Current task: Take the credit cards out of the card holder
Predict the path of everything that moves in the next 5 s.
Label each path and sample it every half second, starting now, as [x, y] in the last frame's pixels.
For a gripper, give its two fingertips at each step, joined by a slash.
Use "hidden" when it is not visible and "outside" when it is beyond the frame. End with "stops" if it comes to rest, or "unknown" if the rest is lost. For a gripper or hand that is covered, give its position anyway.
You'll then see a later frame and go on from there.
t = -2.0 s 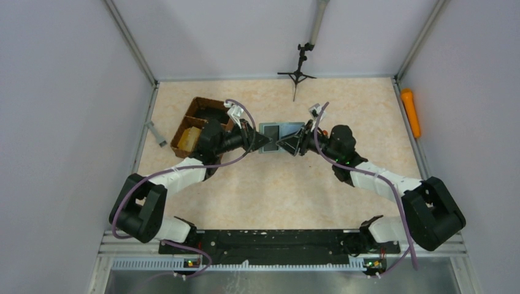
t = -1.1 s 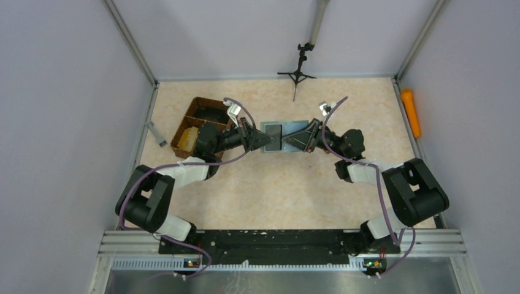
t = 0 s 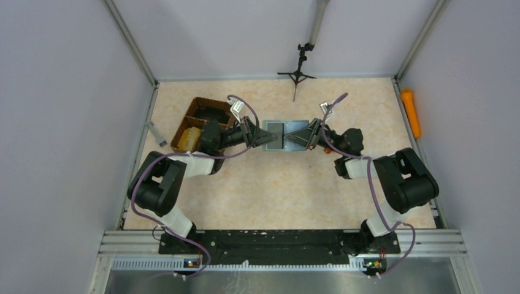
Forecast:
light blue-green card holder: [285, 136] [281, 143] [282, 141] [282, 141] [282, 141] [281, 143] [280, 146] [277, 144] stops
dark credit card: [275, 136] [273, 141] [273, 140] [273, 140] [273, 140] [272, 141] [272, 142] stops
robot's right gripper: [284, 137]/[284, 137] [281, 143]/[282, 143] [281, 141]/[281, 142] [281, 141]/[281, 141] [280, 142]/[281, 142] [279, 144]/[280, 144] stops

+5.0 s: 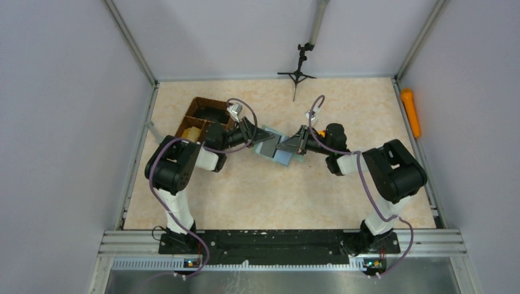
light blue-green card holder: [275, 145] [272, 144] [270, 142] [271, 143] [274, 144] [276, 143] [275, 142] [275, 141] [275, 141] [275, 141] [258, 132]
dark credit card: [271, 145] [267, 142] [266, 141] [268, 141] [270, 142] [272, 141] [274, 140] [276, 139] [277, 140] [279, 140] [282, 138]
robot's left gripper: [273, 136]/[274, 134] [270, 134]/[270, 134] [267, 131]/[267, 131] [271, 133]/[271, 133] [272, 134]/[272, 132] [268, 132]/[268, 132] [267, 131]/[267, 131] [264, 130]/[264, 130] [265, 131]/[265, 131] [264, 131]/[264, 131] [250, 123]/[250, 123]

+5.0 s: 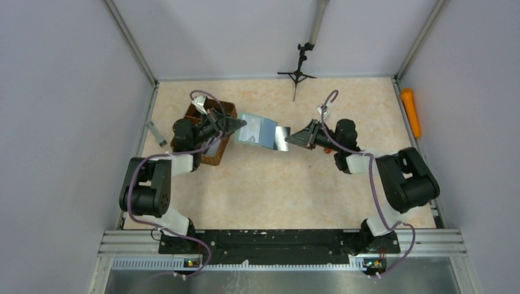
light blue-green card holder: [257, 131] [230, 127] [197, 129] [187, 130] [184, 130] [185, 129] [186, 130] [188, 131] [190, 133] [194, 134] [199, 137]
dark credit card: [282, 138] [269, 121] [237, 110] [221, 105] hidden hidden hidden hidden [219, 116] [222, 116] [229, 116]
brown wicker divided basket: [203, 131] [203, 131] [203, 131] [203, 131] [203, 131] [203, 131] [203, 131] [204, 131] [217, 133] [225, 133] [231, 134]
robot's left gripper: [245, 121]/[245, 121] [213, 121]/[213, 121] [179, 119]/[179, 119] [177, 124]/[177, 124] [175, 123]/[175, 123] [174, 123]/[174, 123] [174, 123]/[174, 123] [178, 124]/[178, 124] [180, 126]/[180, 126] [182, 126]/[182, 126] [187, 129]/[187, 129]
robot's right gripper: [286, 139]/[286, 139] [267, 120]/[267, 120] [239, 109]/[239, 109] [220, 109]/[220, 109] [217, 103]/[217, 103] [207, 117]/[215, 109] [218, 121]/[231, 113] [220, 135]/[232, 129] [237, 129]/[241, 128] [243, 127]/[251, 126] [251, 126]/[251, 126]

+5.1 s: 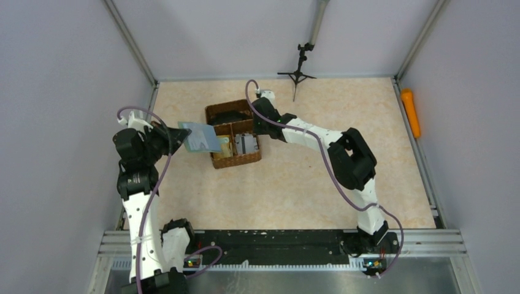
light blue-green card holder: [200, 137] [210, 144] [225, 151] [247, 158] [278, 169] [294, 184] [295, 192] [296, 191] [298, 188] stops
dark credit card: [230, 116] [266, 108] [279, 110] stops
brown wicker divided basket: [232, 134] [261, 127] [270, 126] stops
robot's left gripper: [189, 130]/[189, 130] [199, 138]/[199, 138] [214, 143]/[214, 143] [238, 144]/[238, 144] [274, 158]/[274, 158] [289, 177]/[289, 177] [287, 183]/[287, 183] [288, 180]/[288, 180] [289, 177]/[289, 177] [289, 176]/[290, 175] [288, 181]/[289, 180]
robot's right gripper: [255, 127]/[255, 127] [285, 131]/[285, 131] [289, 128]/[298, 135] [294, 130]/[311, 132] [294, 157]/[310, 152] [295, 181]/[306, 177] [298, 195]/[303, 195] [296, 192]/[300, 193] [297, 189]/[298, 190] [300, 187]/[300, 187] [300, 186]/[300, 186]

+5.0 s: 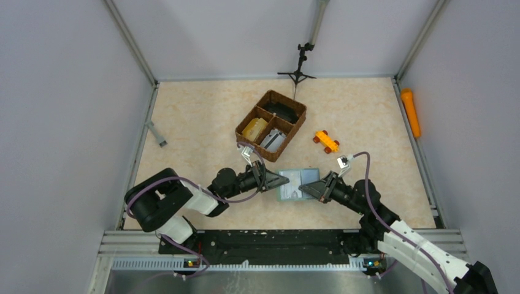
light blue-green card holder: [298, 184] [298, 184] [297, 184] [297, 186] [299, 177] [296, 159] [284, 171] [285, 183] [293, 191] [294, 196] [296, 198]
robot's left gripper: [288, 180]/[289, 180] [288, 183]/[289, 182] [288, 185]/[288, 185] [288, 187]/[288, 187] [290, 182]/[290, 182] [284, 162]/[284, 162] [277, 171]/[277, 171] [280, 179]/[280, 179] [283, 190]/[283, 190] [283, 194]/[284, 194] [284, 195]/[287, 195]
robot's right gripper: [300, 186]/[300, 186] [301, 185]/[301, 185] [301, 184]/[301, 184] [307, 181]/[307, 181] [308, 176]/[313, 175] [330, 165]/[337, 165] [324, 172]/[331, 172] [301, 188]/[310, 185] [299, 194]/[305, 192] [293, 195]/[293, 195] [292, 196]/[292, 196]

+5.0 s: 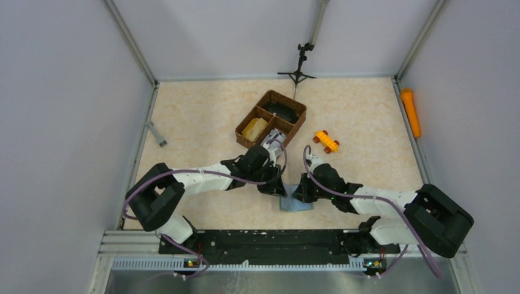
light blue-green card holder: [296, 198] [296, 198] [297, 197] [297, 198] [297, 199] [297, 199] [293, 200] [293, 200] [287, 203] [286, 197] [283, 180]
robot's left gripper: [284, 195]/[287, 196] [286, 196]/[286, 196] [287, 194]/[288, 194] [290, 194]/[291, 193] [294, 193]/[295, 193] [287, 194]/[287, 194] [282, 195]/[282, 195] [281, 196]/[282, 196] [285, 202]/[287, 201] [283, 189]/[284, 189] [279, 176]/[280, 176]
robot's right gripper: [292, 196]/[292, 196] [295, 196]/[295, 196] [296, 196]/[296, 196] [295, 197]/[295, 197] [294, 196]/[294, 196] [299, 198]/[300, 198] [302, 195]/[319, 193] [304, 198]/[317, 199] [304, 202]/[309, 202] [299, 192]/[313, 193] [300, 183]/[305, 184]

